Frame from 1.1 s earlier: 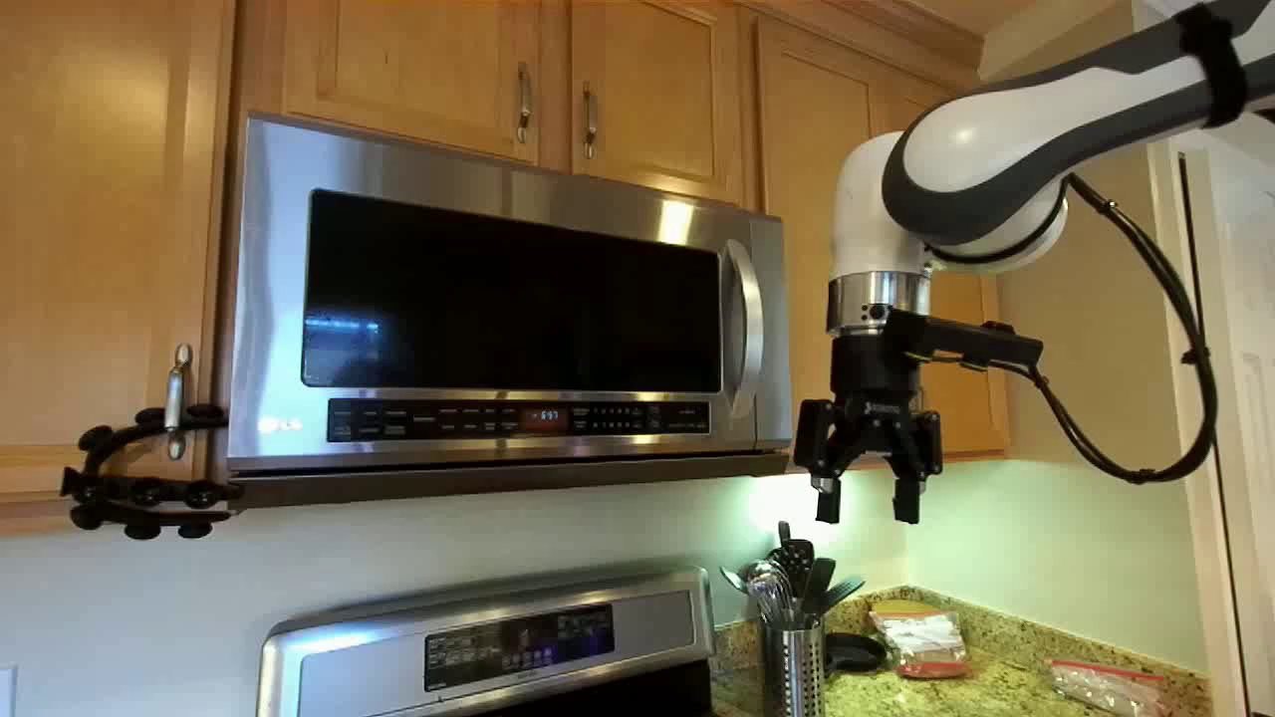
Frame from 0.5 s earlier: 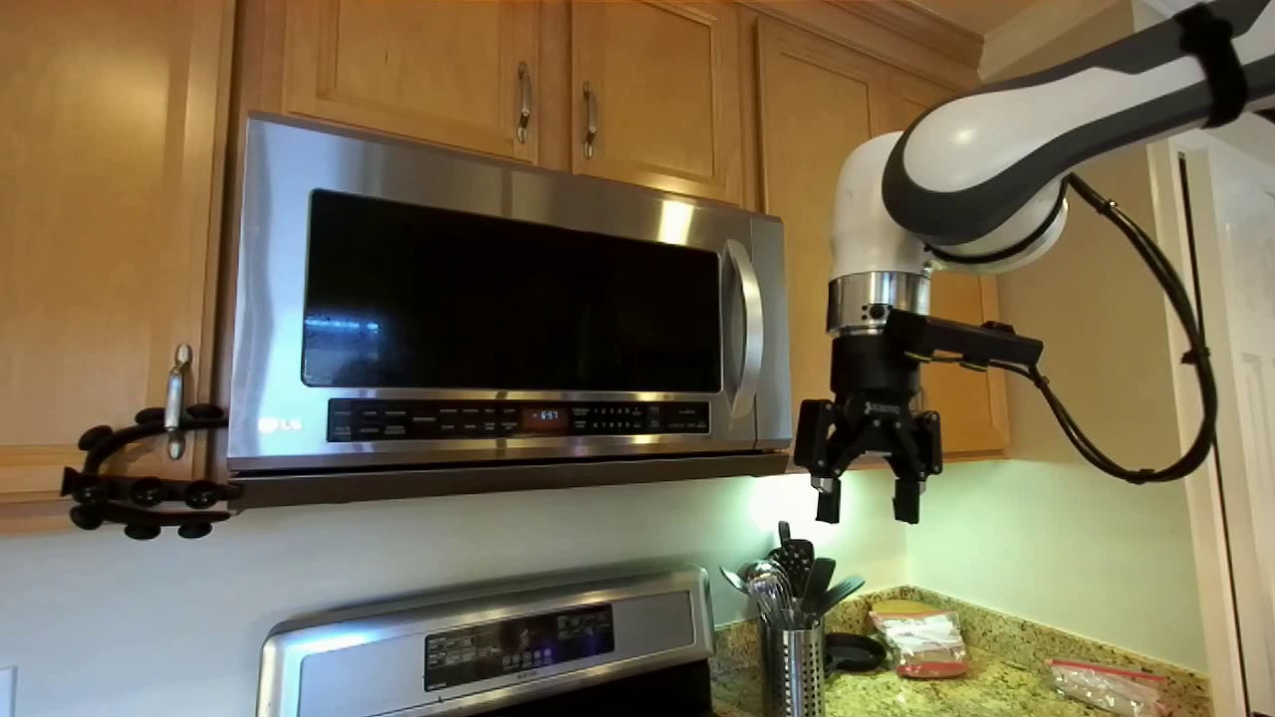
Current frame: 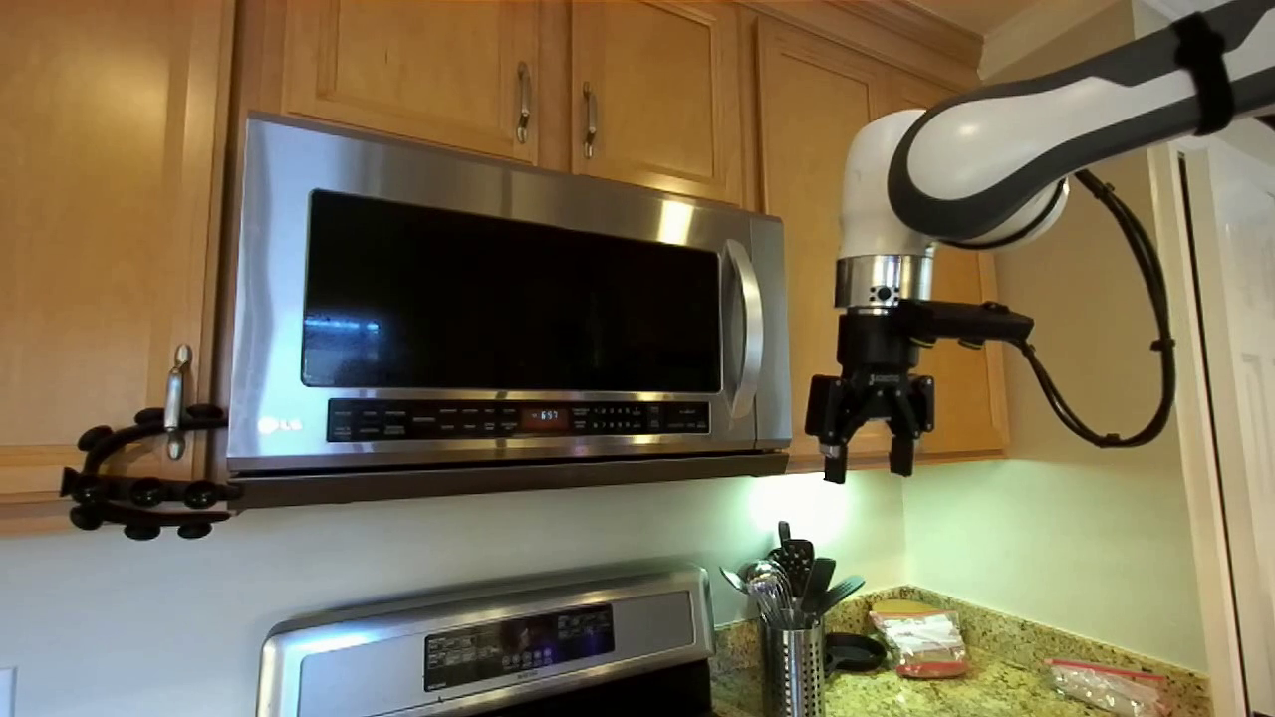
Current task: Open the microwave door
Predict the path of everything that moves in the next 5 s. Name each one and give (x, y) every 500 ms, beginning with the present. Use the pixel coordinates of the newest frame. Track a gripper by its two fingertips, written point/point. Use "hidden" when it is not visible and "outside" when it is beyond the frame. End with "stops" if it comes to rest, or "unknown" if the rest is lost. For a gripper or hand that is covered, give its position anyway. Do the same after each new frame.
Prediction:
gripper: (897, 473)/(836, 480) (848, 398)/(796, 404) (838, 398)/(787, 403) (838, 387)/(788, 392) (814, 348)/(765, 350) (794, 352)/(747, 352) (774, 353)/(731, 354) (754, 351)/(733, 351) (745, 355)/(737, 355) (744, 354)/(738, 354) (777, 345)/(770, 345)

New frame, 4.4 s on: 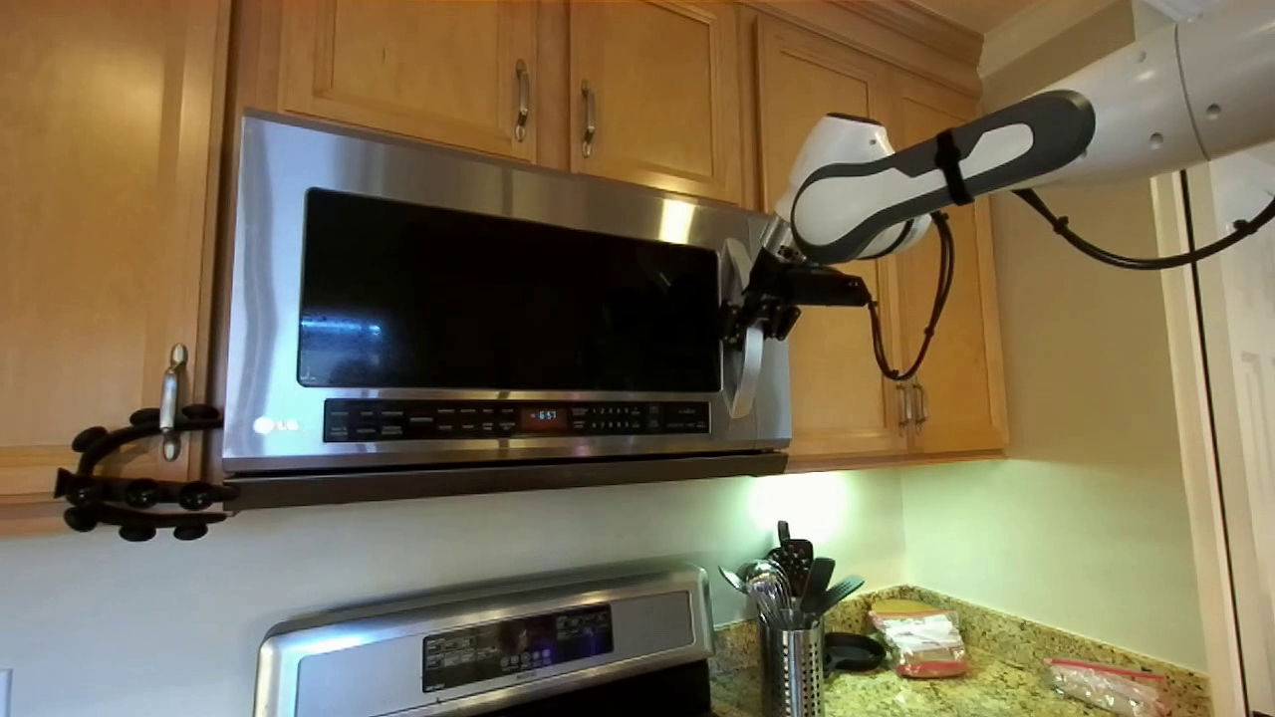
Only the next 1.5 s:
gripper: (743, 354)/(737, 355) (769, 347)/(762, 347) (812, 343)/(787, 348) (858, 391)/(813, 407)

